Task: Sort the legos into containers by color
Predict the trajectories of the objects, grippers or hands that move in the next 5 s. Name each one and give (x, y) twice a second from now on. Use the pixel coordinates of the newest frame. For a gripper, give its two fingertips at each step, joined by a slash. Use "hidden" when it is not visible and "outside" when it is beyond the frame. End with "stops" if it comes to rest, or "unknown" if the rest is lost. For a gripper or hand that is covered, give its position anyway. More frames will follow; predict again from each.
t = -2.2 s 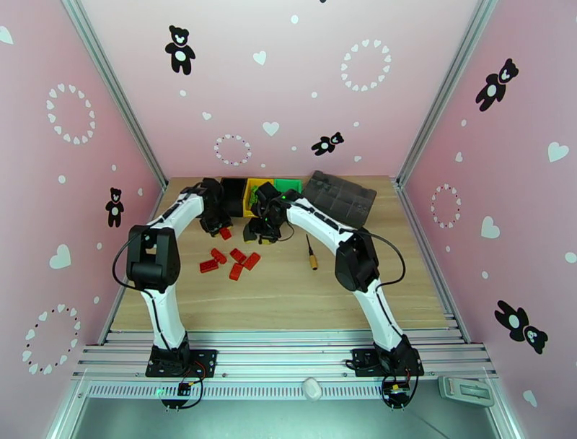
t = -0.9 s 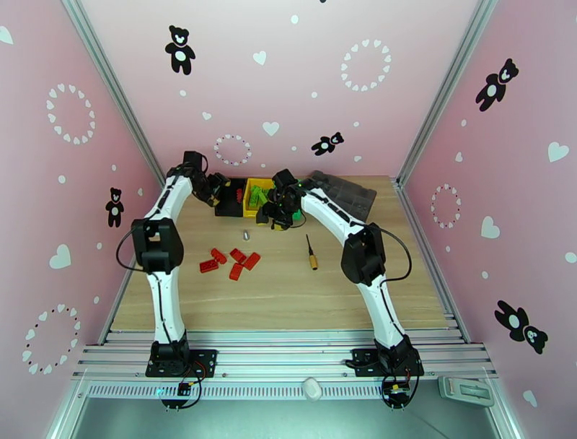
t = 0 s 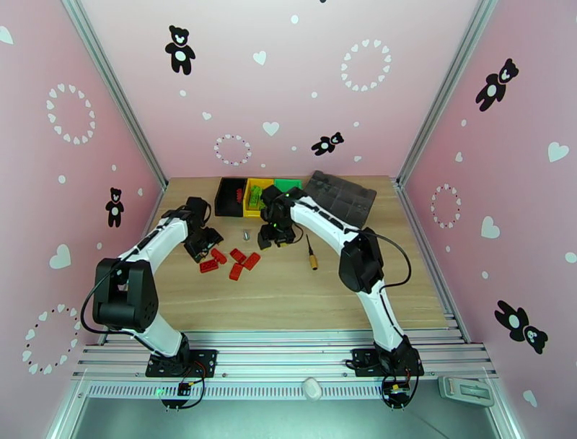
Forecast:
red lego brick: (218, 256) (218, 256) (218, 256) (219, 254) (221, 243) (221, 219) (223, 200) (232, 197) stops
left gripper: (202, 261)/(221, 241) (204, 257)/(223, 240) (207, 258)/(224, 244) (212, 257)/(223, 247) (214, 245)/(224, 236) (214, 222)/(223, 213) (215, 203)/(224, 193) (215, 201)/(229, 185) (213, 230)/(235, 214) (237, 253)/(261, 248) (246, 254)/(268, 251)
right gripper: (263, 248)/(284, 245) (262, 257)/(284, 252) (261, 258)/(284, 253) (262, 255)/(283, 251) (263, 247)/(284, 244) (264, 234)/(283, 235) (265, 223)/(283, 227) (266, 225)/(284, 229) (270, 235)/(289, 237) (286, 261)/(307, 261) (292, 267)/(313, 268)

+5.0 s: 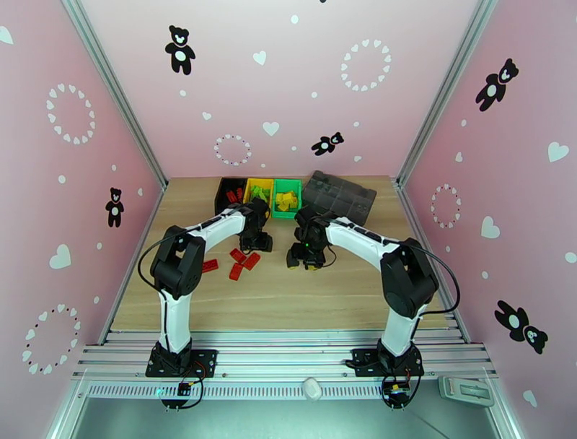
red lego brick: (252, 261) (251, 262) (251, 263) (257, 251) (244, 222) (231, 196) stops
red lego brick: (238, 256) (233, 257) (233, 257) (233, 257) (233, 257) (233, 257) (233, 257) (233, 257) (233, 257) (232, 256) (230, 246)
left gripper: (246, 254)/(268, 251) (243, 263)/(260, 262) (244, 262)/(258, 262) (249, 252)/(262, 248) (237, 224)/(248, 217) (221, 198)/(233, 186) (214, 201)/(230, 184) (206, 224)/(228, 208) (218, 256)/(242, 244) (222, 261)/(245, 252) (221, 251)/(241, 243)
right gripper: (292, 267)/(313, 268) (291, 266)/(312, 267) (288, 262)/(309, 264) (279, 250)/(298, 253) (269, 236)/(286, 240) (267, 231)/(285, 236) (270, 233)/(288, 238) (269, 237)/(289, 240) (265, 248)/(286, 247) (269, 255)/(290, 254) (264, 245)/(283, 247)

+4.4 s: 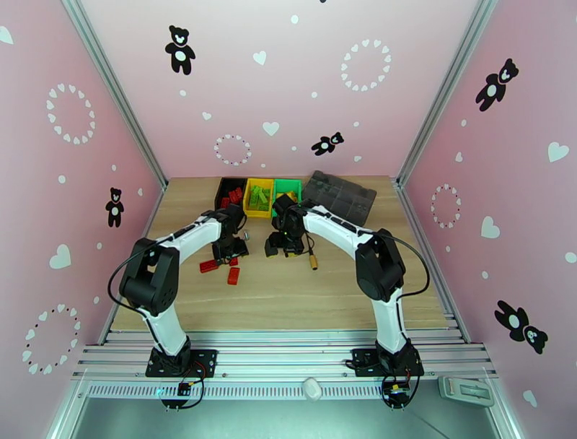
red lego brick: (233, 257) (231, 248) (229, 239) (227, 229) (230, 221) (233, 212) (235, 203) stops
left gripper: (222, 263)/(246, 254) (221, 253)/(242, 245) (221, 242)/(237, 236) (221, 232)/(233, 227) (216, 231)/(231, 222) (211, 230)/(229, 217) (206, 229)/(227, 212) (215, 276)/(242, 267) (220, 281)/(243, 275) (227, 276)/(241, 273) (226, 266)/(240, 263)
right gripper: (270, 257)/(291, 256) (265, 247)/(285, 248) (259, 237)/(278, 241) (253, 228)/(271, 233) (257, 228)/(275, 233) (260, 229)/(279, 232) (263, 229)/(282, 232) (270, 255)/(290, 255) (270, 263)/(290, 262) (269, 262)/(290, 261) (265, 256)/(286, 256)

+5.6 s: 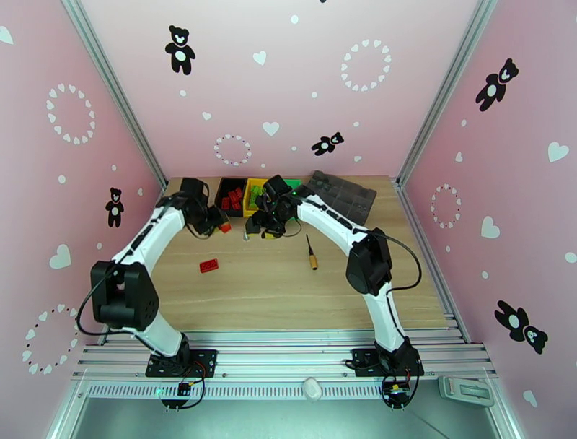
red lego brick: (223, 226) (228, 203) (235, 199) stops
red lego brick: (208, 266) (208, 266) (208, 266) (208, 266) (208, 266) (208, 266) (210, 264) (220, 249) (228, 214) (227, 192) (227, 193)
left gripper: (216, 229)/(227, 220) (215, 204)/(228, 192) (208, 212)/(226, 194) (194, 253)/(217, 231) (192, 278)/(218, 258) (194, 275)/(221, 261) (199, 272)/(224, 261) (210, 256)/(230, 245) (219, 222)/(236, 208) (216, 202)/(234, 185) (203, 201)/(228, 188)
right gripper: (252, 234)/(270, 238) (253, 223)/(271, 228) (257, 221)/(275, 227) (257, 229)/(276, 233) (255, 238)/(275, 240) (256, 247)/(276, 247) (255, 251)/(276, 252) (251, 243)/(270, 245) (249, 229)/(267, 233) (259, 222)/(277, 227) (275, 220)/(294, 223)

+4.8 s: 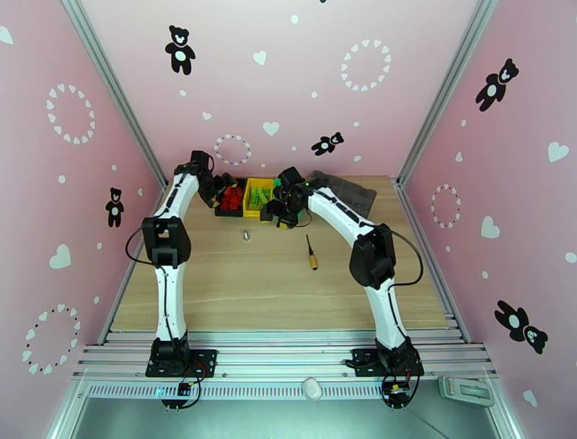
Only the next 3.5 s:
left gripper: (214, 206)/(235, 184) (187, 195)/(217, 193) (164, 192)/(197, 197) (146, 218)/(183, 207) (153, 249)/(191, 236) (168, 243)/(201, 233) (171, 240)/(207, 232) (171, 238)/(207, 230)
right gripper: (265, 221)/(283, 227) (290, 217)/(311, 218) (319, 210)/(346, 208) (353, 207)/(387, 207) (351, 230)/(387, 228) (350, 235)/(387, 235) stops

